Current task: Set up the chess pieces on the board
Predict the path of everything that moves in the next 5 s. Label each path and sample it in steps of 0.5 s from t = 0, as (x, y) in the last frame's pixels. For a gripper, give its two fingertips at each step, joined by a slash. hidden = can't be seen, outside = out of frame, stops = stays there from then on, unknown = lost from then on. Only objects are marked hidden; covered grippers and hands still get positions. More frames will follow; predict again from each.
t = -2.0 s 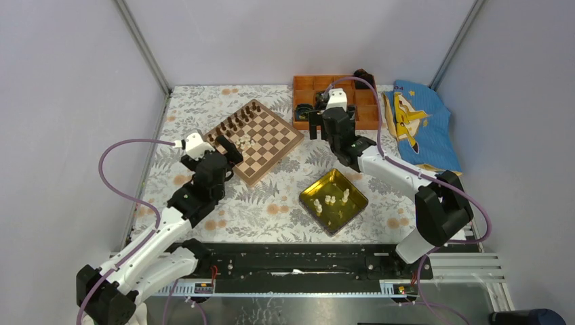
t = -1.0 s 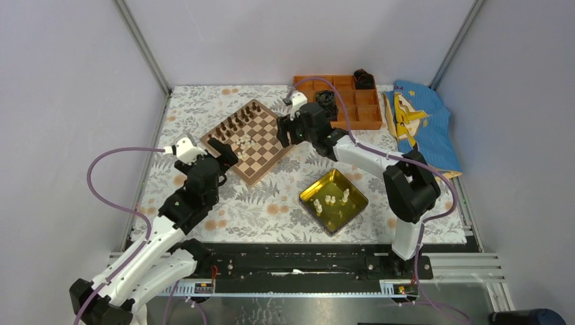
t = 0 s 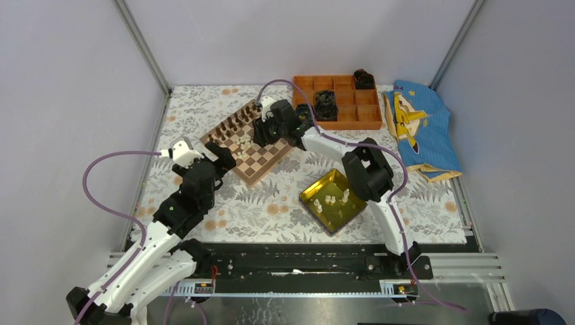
robot's right gripper: (254, 141)/(262, 135) (251, 142)/(259, 137) (251, 142)/(257, 138) (250, 142)/(256, 138) (250, 141)/(255, 138) (253, 140)/(253, 140) (261, 141)/(261, 141) (273, 138)/(273, 138) (281, 131)/(281, 131) (284, 125)/(284, 125) (284, 126)/(285, 126)

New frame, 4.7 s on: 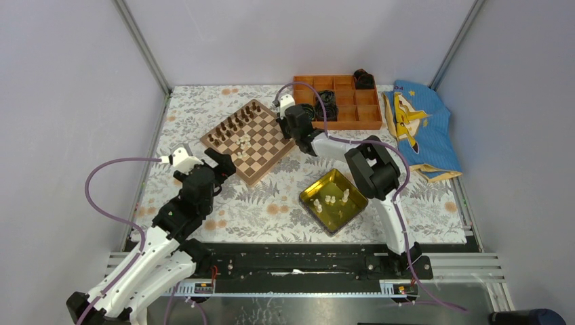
robot's right gripper: (284, 125)/(284, 125) (283, 128)/(286, 126) (282, 128)/(287, 126) (279, 125)/(288, 120) (260, 141)/(268, 133) (250, 145)/(257, 137) (248, 147)/(255, 140) (246, 146)/(252, 139) (246, 145)/(251, 140) stops

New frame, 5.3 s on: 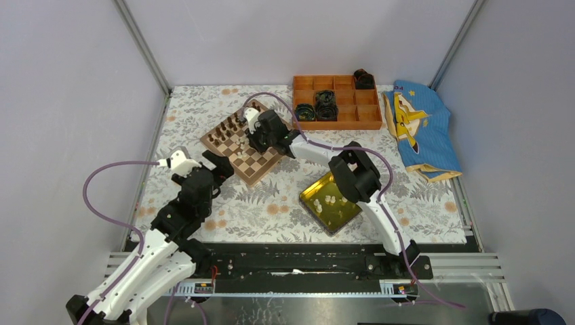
robot's right gripper: (251, 145)/(252, 144) (261, 146)/(261, 145) (272, 137)/(273, 136) (276, 134)/(277, 133) (278, 133)/(279, 133) (276, 135)/(280, 132) (275, 133)/(280, 129) (269, 129)/(274, 125) (251, 135)/(256, 130) (247, 140)/(251, 135) (246, 143)/(250, 138)

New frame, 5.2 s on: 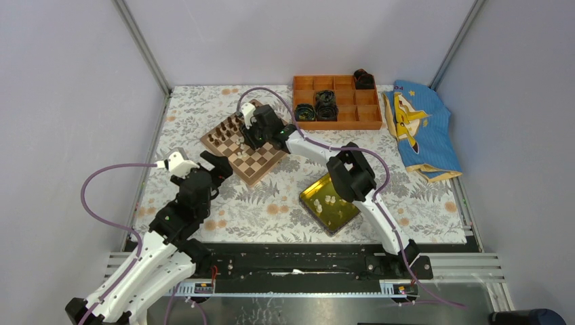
robot's right gripper: (245, 143)/(250, 138) (244, 142)/(248, 138) (244, 144)/(247, 140) (245, 141)/(246, 140) (249, 143)/(250, 142) (257, 144)/(258, 143) (263, 142)/(264, 141) (270, 139)/(271, 138) (272, 139)/(273, 138) (273, 139)/(274, 139) (271, 141)/(277, 136)

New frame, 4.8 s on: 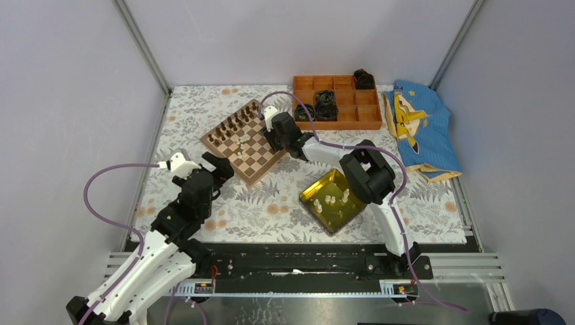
robot's right gripper: (271, 141)/(277, 137) (269, 134)/(275, 129) (265, 138)/(270, 133) (248, 148)/(253, 140) (245, 157)/(251, 147) (242, 156)/(248, 147) (241, 157)/(247, 147) (242, 155)/(245, 149) (243, 153)/(244, 150) (245, 155)/(247, 152) (252, 150)/(254, 147)

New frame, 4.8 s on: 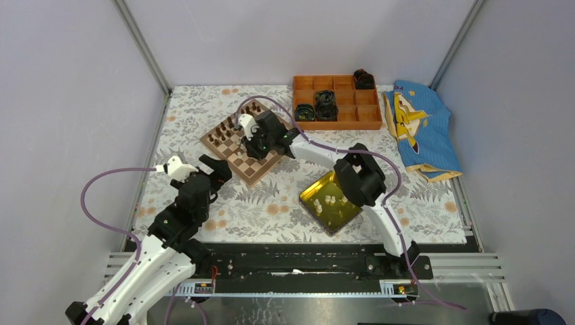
robot's right gripper: (249, 155)/(250, 152) (261, 138)/(263, 136) (281, 127)/(284, 125) (283, 132)/(286, 130) (284, 135)/(287, 134) (284, 136)/(287, 134) (284, 137)/(286, 136) stops

